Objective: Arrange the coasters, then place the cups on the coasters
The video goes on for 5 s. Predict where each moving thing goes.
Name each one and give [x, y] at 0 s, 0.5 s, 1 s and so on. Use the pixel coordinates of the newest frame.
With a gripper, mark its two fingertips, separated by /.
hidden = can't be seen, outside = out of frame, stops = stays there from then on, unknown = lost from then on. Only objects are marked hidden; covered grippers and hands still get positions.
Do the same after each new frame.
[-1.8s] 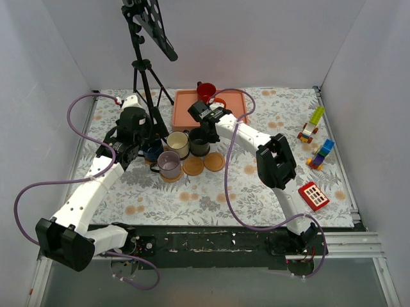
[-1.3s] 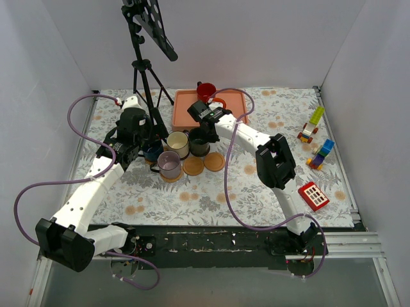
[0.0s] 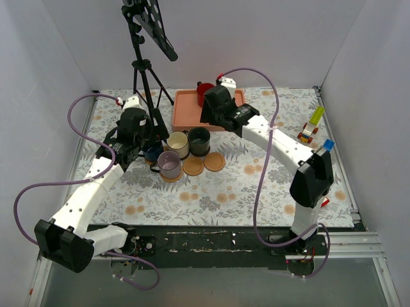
orange mug: hidden [216, 111] [216, 111] [216, 111] [216, 111] [217, 111] [217, 111] [219, 103] [222, 95] [228, 92] [224, 103]
robot's left gripper: [145, 135]/[167, 128] [146, 130]/[168, 124] [145, 131]/[168, 126] [146, 129]/[169, 125] [147, 128]/[169, 125] [147, 128]/[169, 125] [147, 128]/[169, 125] [147, 127]/[170, 124] [147, 126]/[170, 123] [149, 123]/[172, 120] [161, 114]/[183, 109]
robot's right gripper: [204, 115]/[219, 117] [223, 100]/[233, 108] [217, 109]/[226, 119] [219, 105]/[227, 116] [222, 110]/[229, 119] [225, 111]/[230, 117] [226, 114]/[227, 115] [226, 113]/[227, 113] [233, 96]/[233, 96] [241, 92]/[242, 92] [236, 102]/[236, 102]

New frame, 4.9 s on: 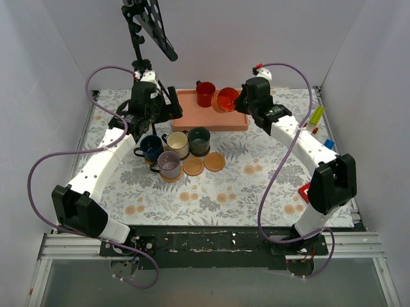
orange mug: [225, 100] [220, 121] [215, 140] [209, 148] [204, 153] [197, 156] [192, 158] [190, 161] [189, 158] [190, 154] [192, 155]
robot's left gripper: [161, 114]/[182, 109] [178, 116]/[196, 114] [189, 128]/[206, 128] [187, 139]/[205, 142] [189, 147]/[200, 148] [190, 150]/[194, 150] [185, 149]/[189, 150] [181, 157]/[188, 157] [181, 158]/[182, 158] [181, 151]/[182, 151] [181, 153]/[182, 153]
robot's right gripper: [237, 101]/[237, 101] [231, 113]/[231, 113] [221, 132]/[221, 131] [211, 140]/[212, 139] [206, 144]/[206, 143] [201, 146]/[201, 146] [196, 147]/[196, 147] [193, 150]/[193, 150] [189, 148]/[194, 145] [189, 145]/[204, 141] [196, 142]/[197, 142]

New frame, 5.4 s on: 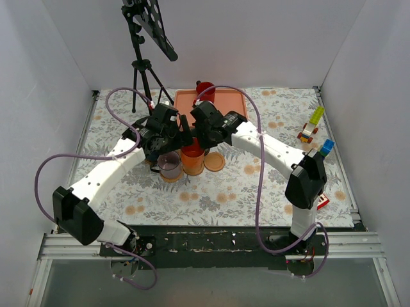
orange mug: [193, 155] [206, 154] [206, 164] [204, 163] [201, 162] [198, 161] [197, 162] [196, 161] stops
robot's left gripper: [177, 148]/[194, 142] [165, 143]/[186, 136] [154, 135]/[174, 127] stops
robot's right gripper: [202, 145]/[202, 145] [213, 145]/[213, 145] [208, 152]/[208, 152] [204, 150]/[204, 150] [202, 151]/[202, 150] [200, 149]/[200, 149] [199, 151]/[199, 151] [198, 150]/[198, 150] stops

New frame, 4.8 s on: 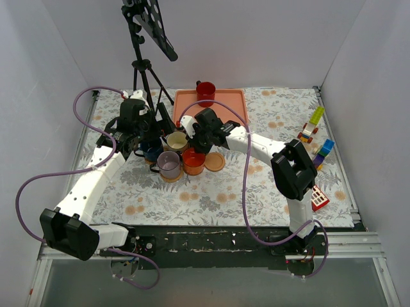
robot's left gripper: [155, 132]/[176, 126] [155, 132]/[175, 126] [155, 132]/[175, 125] [155, 132]/[175, 125] [155, 132]/[175, 125] [163, 121]/[182, 114] [185, 110]/[199, 100] [192, 108]/[203, 95] [192, 110]/[201, 96] [194, 104]/[202, 90] [195, 106]/[202, 94]
robot's right gripper: [196, 150]/[196, 150] [195, 150]/[195, 150] [194, 150]/[196, 148] [193, 149]/[196, 143] [191, 137]/[196, 130] [220, 107]/[228, 105] [227, 107]/[235, 105] [226, 113]/[233, 110] [225, 117]/[232, 115] [225, 121]/[232, 119] [225, 123]/[232, 121]

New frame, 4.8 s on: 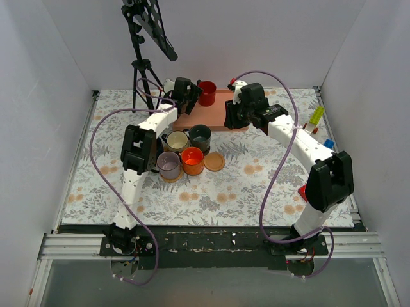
dark red mug: [206, 93] [204, 93] [201, 98] [201, 102] [211, 101] [218, 105] [222, 107] [226, 108] [241, 113] [236, 139] [223, 155]
robot's left gripper: [194, 104]/[202, 91] [197, 104]/[201, 96] [198, 106]/[198, 106] [198, 109]/[199, 108] [209, 109]/[210, 108] [215, 112]/[215, 112] [217, 115]/[218, 114] [210, 110]/[223, 100] [192, 106]/[208, 97] [170, 114]/[187, 109] [165, 118]/[183, 114]
robot's right gripper: [225, 123]/[232, 121] [225, 123]/[232, 121] [224, 122]/[231, 120] [226, 112]/[233, 110] [223, 100]/[232, 98] [225, 100]/[234, 97] [229, 105]/[233, 104] [235, 105]/[237, 104] [251, 108]/[252, 107] [242, 134]/[243, 132] [226, 146]/[226, 144]

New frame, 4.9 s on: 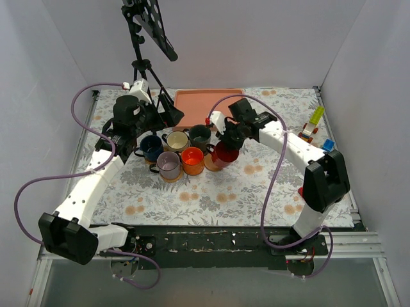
dark red mug: [224, 155] [221, 154] [219, 155] [217, 155] stops
robot's left gripper: [166, 117]/[184, 113] [163, 118]/[182, 114] [163, 119]/[182, 115] [163, 119]/[181, 115] [163, 120]/[181, 116] [162, 120]/[181, 116] [162, 120]/[181, 116] [162, 120]/[181, 116] [161, 121]/[180, 117] [157, 122]/[176, 117] [136, 128]/[156, 119]
robot's right gripper: [227, 146]/[228, 145] [224, 146]/[225, 144] [222, 147]/[222, 145] [219, 148]/[220, 146] [217, 148]/[218, 147] [218, 148]/[218, 147] [218, 148]/[219, 146] [217, 148]/[220, 141] [217, 148]/[221, 140] [219, 139]/[224, 130] [254, 133]/[262, 129]

